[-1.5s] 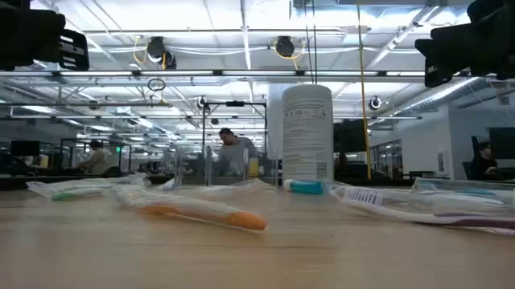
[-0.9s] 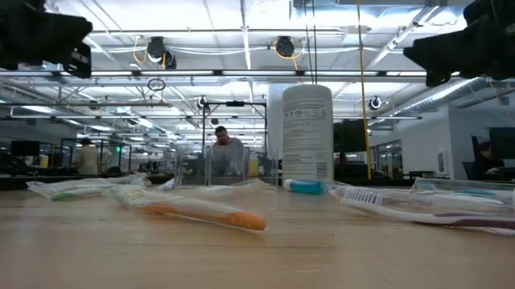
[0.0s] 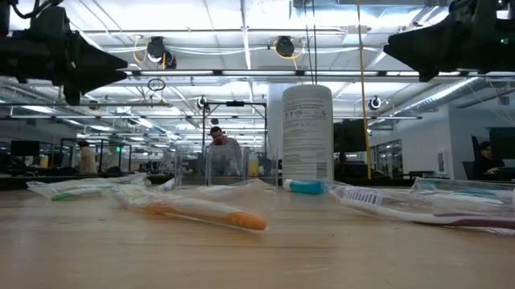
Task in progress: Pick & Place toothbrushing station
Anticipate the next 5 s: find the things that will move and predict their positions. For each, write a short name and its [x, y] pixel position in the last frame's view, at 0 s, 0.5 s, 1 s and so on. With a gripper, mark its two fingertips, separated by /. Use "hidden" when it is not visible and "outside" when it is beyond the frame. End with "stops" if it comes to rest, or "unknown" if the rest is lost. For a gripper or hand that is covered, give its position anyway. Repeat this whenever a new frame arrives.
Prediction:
wrapped pale green toothbrush: [85, 184] [85, 184] [85, 184] [86, 183] [88, 181] [90, 179] [146, 110] [192, 86] [204, 110] [209, 136] [206, 146]
robot's left gripper: [128, 74]/[128, 64] [144, 67]/[145, 57] [110, 145]/[121, 142] [80, 175]/[94, 176] [86, 189]/[97, 190] [106, 185]/[107, 185] [173, 97]/[173, 97] [204, 56]/[204, 56] [221, 99]/[221, 98] [220, 118]/[222, 117] [216, 129]/[219, 129]
robot's right gripper: [390, 44]/[386, 52] [371, 56]/[371, 64] [370, 59]/[370, 67] [370, 60]/[370, 67] [369, 66]/[369, 73] [369, 67]/[369, 75] [369, 73]/[369, 81] [369, 73]/[369, 80] [369, 73]/[369, 81] [369, 79]/[369, 87] [369, 79]/[369, 86]

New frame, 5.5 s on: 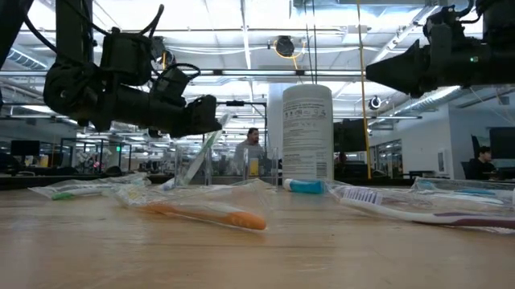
small blue mouthwash bottle: hidden hidden hidden hidden hidden hidden hidden hidden hidden [132, 109] [195, 95]
robot's left gripper: [211, 127]/[222, 125] [200, 92]/[208, 88] [182, 83]/[188, 72] [125, 79]/[133, 54] outside outside outside outside outside [81, 143]/[91, 127] [227, 53]/[235, 47]
robot's right gripper: [369, 73]/[369, 78] [367, 59]/[371, 63] [356, 56]/[361, 60] [345, 58]/[351, 62] [340, 62]/[344, 69] [339, 61]/[342, 68] [339, 64]/[342, 70] stops

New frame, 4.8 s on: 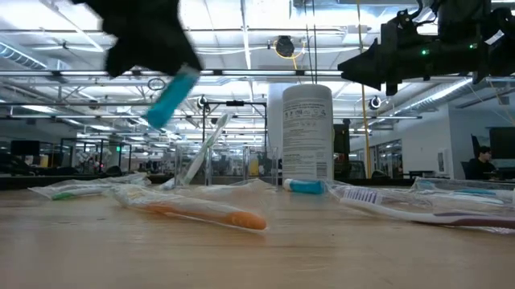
small blue mouthwash bottle: [172, 97] [229, 92] [240, 142] [237, 157] [238, 161] stops
robot's left gripper: [197, 77]/[204, 67] [232, 72]/[240, 70] [241, 122]/[250, 121] [239, 133]/[248, 133] [241, 140]/[250, 141] [239, 137]/[255, 139] [226, 93]/[239, 93] [173, 67]/[182, 65] [156, 67]/[157, 62] [162, 59]/[160, 52] [162, 60]/[161, 51]
robot's right gripper: [339, 66]/[342, 73] [339, 67]/[342, 74] [339, 67]/[342, 74] [339, 67]/[342, 74] [339, 67]/[342, 74] [339, 67]/[342, 74] [339, 69]/[342, 76] [323, 68]/[325, 75] [298, 83]/[300, 91] [370, 122]/[378, 125] [414, 163]/[422, 163]

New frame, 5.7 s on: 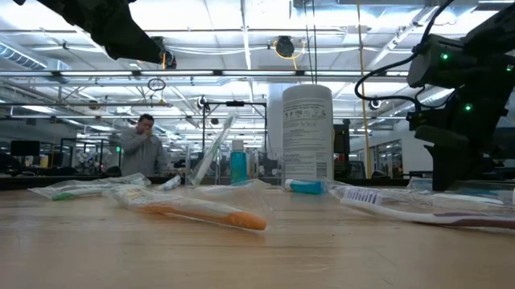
wrapped teal toothbrush: [465, 190] [464, 190] [409, 145] [342, 68] [282, 61] [256, 94] [253, 118] [251, 121] [251, 125] [254, 133] [256, 141]
robot's right gripper: [459, 204]/[468, 202] [457, 203]/[460, 202] [375, 136]/[376, 136] [330, 23]/[330, 24] [271, 29]/[271, 29] [244, 69]/[244, 69] [242, 96]/[243, 96] [241, 97]/[241, 97] [241, 88]/[241, 88] [241, 92]/[242, 92] [253, 116]/[258, 116]

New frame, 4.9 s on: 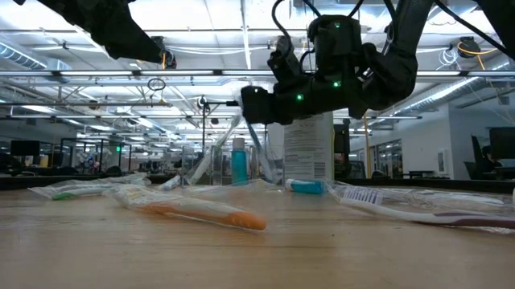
wrapped blue toothbrush: [159, 186] [159, 186] [159, 186] [159, 186] [159, 186] [159, 186] [159, 186] [159, 186] [157, 186] [158, 170] [188, 107]
robot's left gripper: [161, 60]/[160, 52] [161, 62]/[160, 53] [156, 70]/[160, 58] [133, 133]/[145, 128] [112, 178]/[129, 179] [134, 177]/[151, 176] [159, 167]/[176, 164] [168, 178]/[185, 174] [166, 187]/[177, 186] [172, 176]/[173, 176] [213, 77]/[214, 76]
robot's right gripper: [248, 114]/[251, 114] [250, 107]/[260, 106] [276, 80]/[284, 79] [298, 98]/[304, 98] stops

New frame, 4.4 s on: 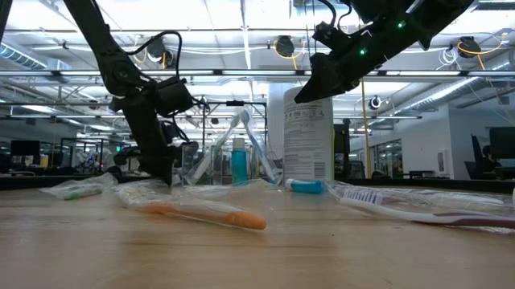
wrapped pale green toothbrush: [214, 150] [214, 150] [214, 150] [214, 150] [209, 149] [203, 150] [204, 150] [206, 149] stops
wrapped blue toothbrush: [151, 185] [183, 112] [212, 88] [220, 125] [201, 144] [200, 147] [204, 145] [206, 144] stops
robot's left gripper: [170, 183]/[170, 183] [205, 100]/[206, 99] [232, 69]/[232, 69] [239, 103]/[240, 103] [215, 123]/[218, 122] [211, 137]/[214, 137] [218, 131]/[221, 131] [217, 128]/[227, 128] [209, 107]/[224, 108] [195, 91]/[207, 88] [187, 95]/[197, 94]
robot's right gripper: [298, 100]/[305, 100] [299, 100]/[305, 99] [299, 100]/[305, 100] [299, 101]/[305, 101] [298, 104]/[303, 105] [297, 96]/[301, 100] [295, 90]/[299, 94] [295, 90]/[299, 94] [294, 89]/[298, 93] [284, 46]/[287, 55] [346, 132]/[350, 136]

